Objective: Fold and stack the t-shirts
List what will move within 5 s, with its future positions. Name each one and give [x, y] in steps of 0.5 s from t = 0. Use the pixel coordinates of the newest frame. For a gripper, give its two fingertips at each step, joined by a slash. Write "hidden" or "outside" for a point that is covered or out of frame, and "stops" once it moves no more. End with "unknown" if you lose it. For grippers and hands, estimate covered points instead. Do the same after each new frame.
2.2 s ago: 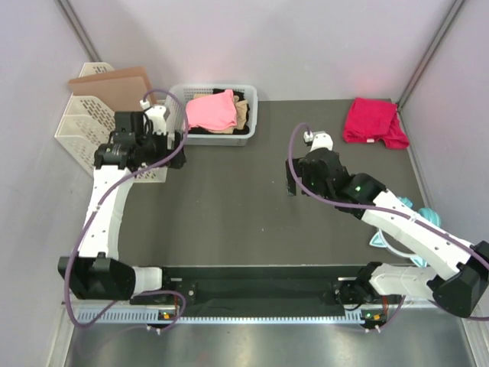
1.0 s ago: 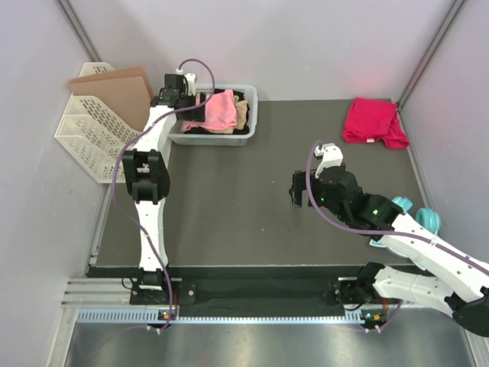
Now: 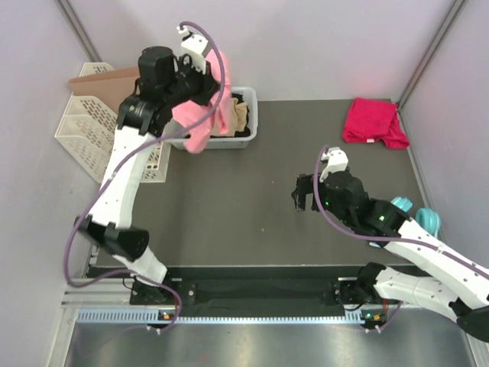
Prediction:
pink t-shirt: [205, 103] [234, 183] [240, 206] [249, 209] [230, 215] [222, 218] stops
robot's left gripper: [218, 84]/[218, 85] [234, 163]/[234, 164] [255, 194]/[255, 194] [249, 194]/[249, 194] [204, 202]/[207, 204] [211, 179]/[227, 196] [236, 217]/[246, 237] [239, 218]/[244, 226] [231, 201]/[242, 214] [233, 213]/[243, 228] [237, 216]/[237, 216]
robot's right gripper: [293, 193]/[321, 187] [320, 176]/[350, 177] [323, 174]/[353, 175] [320, 175]/[350, 176] [308, 184]/[337, 183] [283, 206]/[308, 201] [282, 203]/[307, 199] [292, 191]/[318, 189] [295, 195]/[321, 193] stops

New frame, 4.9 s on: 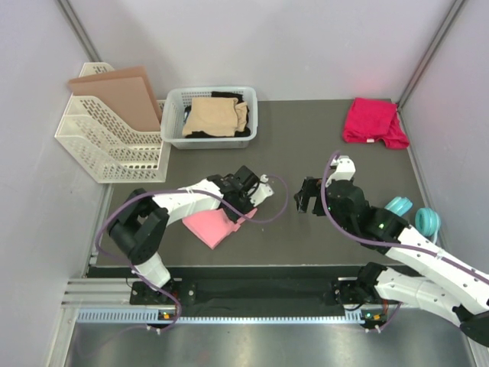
pink t-shirt: [219, 219] [222, 209] [219, 207] [217, 207] [217, 207] [217, 203] [219, 191] [220, 178] [234, 188] [252, 204] [283, 216]
robot's left gripper: [237, 218]/[237, 218] [221, 181]/[221, 181] [183, 189]/[183, 189] [180, 192]/[180, 192] [179, 193]/[179, 193] [178, 193]/[178, 193] [179, 195]/[179, 195] [176, 175]/[176, 175] [164, 165]/[165, 165] [187, 216]/[187, 216] [179, 180]/[179, 180]
robot's right gripper: [296, 195]/[322, 194] [292, 194]/[317, 193] [266, 209]/[289, 205] [244, 195]/[263, 192] [249, 190]/[265, 189] [247, 194]/[260, 194] [250, 193]/[256, 193] [262, 177]/[262, 177] [316, 163]/[316, 163] [317, 172]/[317, 172] [338, 170]/[338, 170]

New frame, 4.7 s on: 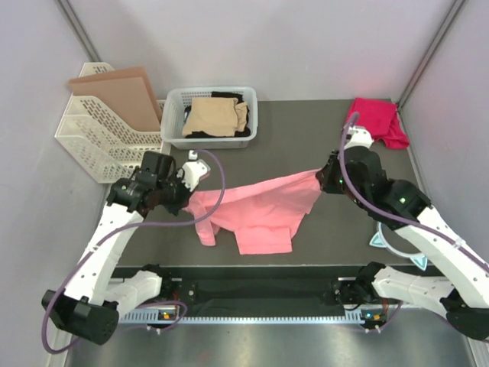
pink t-shirt: [258, 210] [297, 219] [331, 232] [326, 234] [321, 233] [321, 233] [322, 232] [322, 232] [321, 226] [307, 212] [293, 213]
robot's left gripper: [187, 204]/[187, 204] [174, 178]/[174, 178] [189, 224]/[189, 224] [214, 218]/[215, 239] [243, 225]/[242, 251] [263, 235]/[263, 260] [268, 255]/[267, 279] [271, 262]/[270, 283] [271, 270]/[271, 270] [234, 191]/[234, 191] [187, 179]/[187, 179]
robot's right gripper: [319, 173]/[319, 173] [352, 167]/[352, 167] [368, 163]/[368, 163] [329, 167]/[329, 167] [347, 151]/[347, 151] [352, 148]/[352, 148] [355, 149]/[355, 149] [353, 150]/[353, 150] [353, 150]/[353, 150] [352, 147]/[352, 147] [375, 167]/[375, 167]

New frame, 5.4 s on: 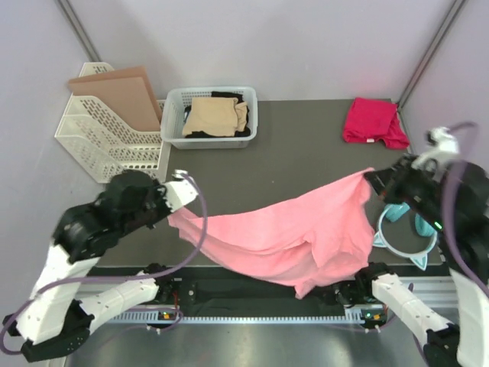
pink t-shirt: [294, 235] [276, 230] [264, 216] stops
robot's left gripper: [167, 200]/[167, 200] [174, 185]/[174, 185] [173, 161]/[185, 176] [172, 194]/[181, 209] [174, 183]/[184, 196] [173, 184]/[183, 197] [171, 187]/[181, 200] [170, 188]/[181, 201] [166, 196]/[176, 208] [169, 201]/[177, 212] [172, 206]/[176, 211]
robot's right gripper: [367, 171]/[367, 171] [333, 165]/[333, 165] [323, 153]/[338, 157] [328, 175]/[345, 179] [330, 198]/[344, 201] [330, 207]/[340, 210] [333, 208]/[334, 208] stops

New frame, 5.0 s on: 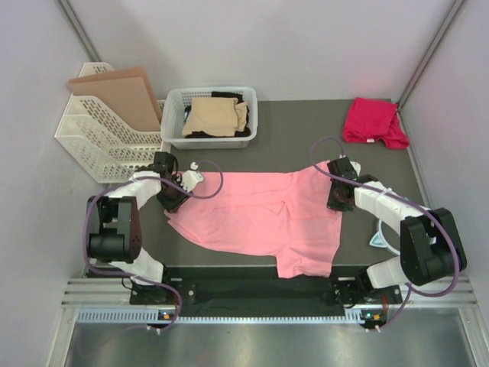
pink t-shirt: [264, 216] [264, 216] [264, 214] [247, 176] [270, 200] [261, 230] [261, 213] [258, 208] [257, 206] [257, 211] [259, 222]
robot's left gripper: [172, 206]/[176, 211] [175, 210]/[175, 210] [165, 175]/[165, 175] [102, 106]/[102, 106] [58, 139]/[58, 139] [154, 163]/[154, 163] [163, 156]/[163, 156] [160, 142]/[160, 142] [165, 157]/[165, 157] [163, 158]/[163, 158] [162, 183]/[162, 183]
robot's right gripper: [334, 208]/[334, 208] [335, 207]/[335, 207] [342, 180]/[342, 180] [413, 131]/[413, 131] outside [381, 123]/[381, 123] [362, 123]/[362, 123] [353, 117]/[353, 117] [355, 117]/[355, 117] [354, 131]/[355, 131] [347, 168]/[347, 168]

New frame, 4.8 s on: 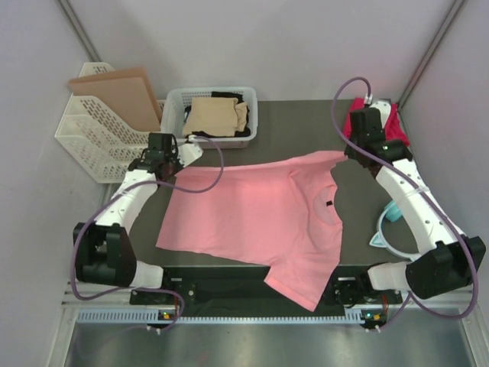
pink t-shirt: [258, 218] [260, 228] [260, 230] [260, 230] [260, 230] [260, 230] [259, 230] [257, 229] stops
robot's left gripper: [163, 170]/[163, 170] [165, 204]/[165, 204] [166, 221]/[166, 221] [162, 177]/[171, 190] [183, 194]/[189, 201] [177, 183]/[182, 189] [175, 182]/[179, 188] [170, 181]/[174, 187] [165, 182]/[170, 188] [230, 166]/[233, 175] [285, 191]/[286, 199]
robot's right gripper: [356, 149]/[356, 149] [337, 198]/[337, 198] [323, 228]/[331, 229] [303, 200]/[327, 202] [309, 197]/[329, 201] [299, 199]/[316, 202] [304, 205]/[307, 206] [304, 203]/[324, 205] [305, 191]/[320, 193] [313, 190]/[324, 193] [316, 190]/[325, 193]

